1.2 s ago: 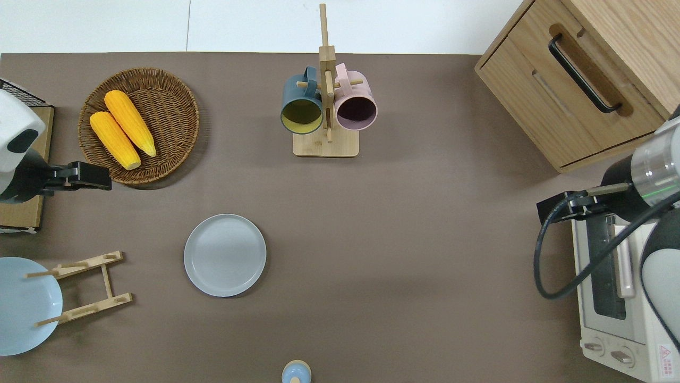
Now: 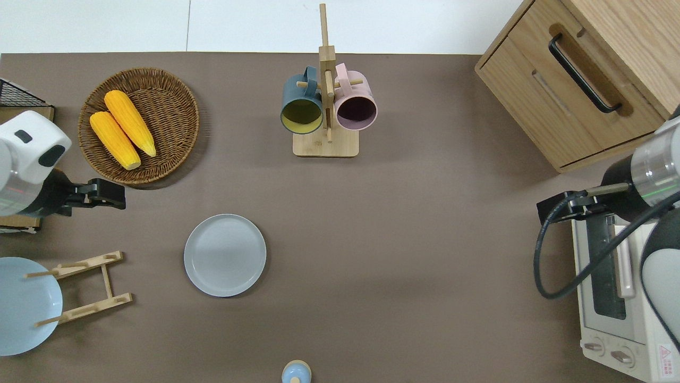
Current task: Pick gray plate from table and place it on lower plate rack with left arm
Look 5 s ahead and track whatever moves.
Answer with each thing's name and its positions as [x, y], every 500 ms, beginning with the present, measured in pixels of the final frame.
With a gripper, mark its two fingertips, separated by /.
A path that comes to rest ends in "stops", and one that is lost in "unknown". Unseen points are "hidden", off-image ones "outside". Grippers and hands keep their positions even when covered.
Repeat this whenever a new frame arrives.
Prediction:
gray plate: [225, 255] [225, 255] [225, 255] [225, 255] [227, 255] [232, 252] [231, 249] [210, 242] [182, 234] [122, 248] [74, 260]
robot's left gripper: [119, 202]/[69, 210] [155, 232]/[112, 241] [185, 248]/[148, 261] [204, 259]/[169, 270] [204, 261]/[188, 266] [197, 261]/[195, 261] [195, 259]/[194, 260] [165, 245]/[164, 245] [135, 243]/[133, 244] [78, 253]/[76, 254] outside

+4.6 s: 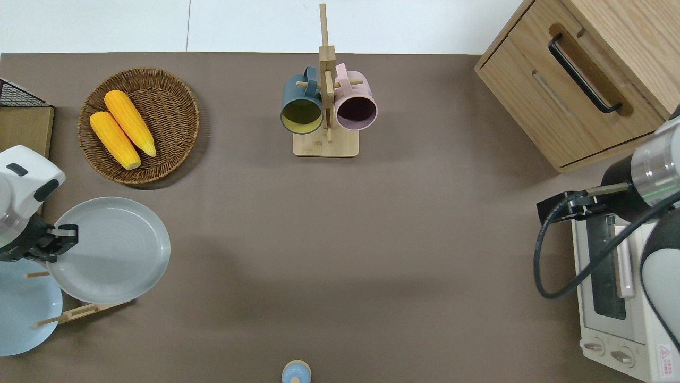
gray plate: [108, 251] [66, 263] [23, 274] [35, 279] [54, 281] [74, 281] [77, 282] stops
robot's left gripper: [56, 257]/[54, 258] outside outside outside [1, 291]/outside [28, 292]/[26, 293] [39, 290]/[32, 292] [61, 283]/[12, 294] [80, 258]/[16, 270] [124, 242]/[63, 255] [142, 212]/[89, 216]

